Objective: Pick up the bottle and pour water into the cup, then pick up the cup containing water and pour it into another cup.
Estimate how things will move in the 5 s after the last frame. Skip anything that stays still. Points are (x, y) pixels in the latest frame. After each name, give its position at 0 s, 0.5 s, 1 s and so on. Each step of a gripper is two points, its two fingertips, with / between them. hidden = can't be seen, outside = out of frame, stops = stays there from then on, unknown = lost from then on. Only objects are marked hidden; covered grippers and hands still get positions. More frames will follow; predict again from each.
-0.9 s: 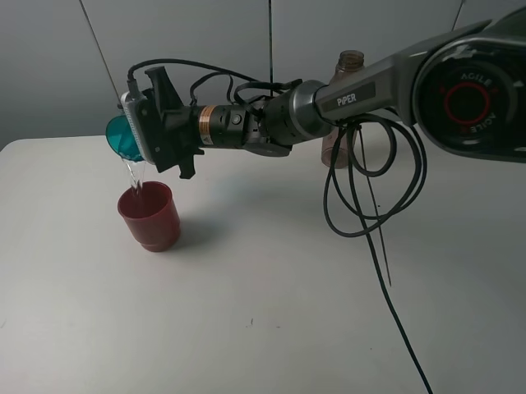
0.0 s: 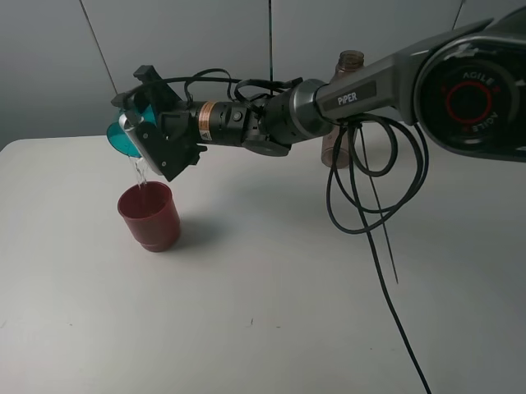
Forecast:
teal translucent cup: (133, 131) (133, 127) (131, 122) (126, 86) (214, 77) (268, 126) (317, 172) (312, 182) (315, 187) stops
black robot gripper: (113, 103)/(144, 146) (109, 103)/(146, 141) (107, 101)/(145, 136) (134, 61)/(129, 114) (189, 100)/(228, 76) (242, 143)/(279, 121) (290, 183)/(325, 164) (284, 191)/(317, 172) (288, 196)/(322, 176) (290, 211)/(333, 185) (319, 217)/(366, 190)

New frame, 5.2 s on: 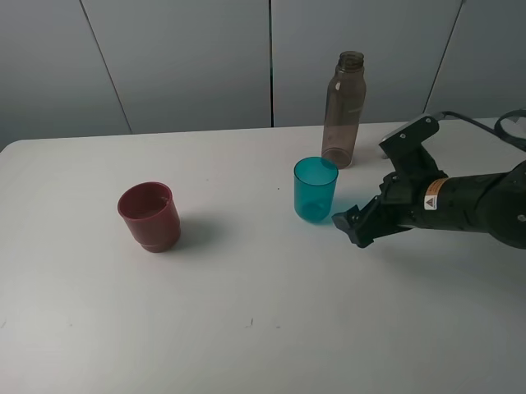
black robot gripper: (333, 218)/(381, 190) (437, 158)/(485, 141) outside outside outside outside outside outside outside outside outside

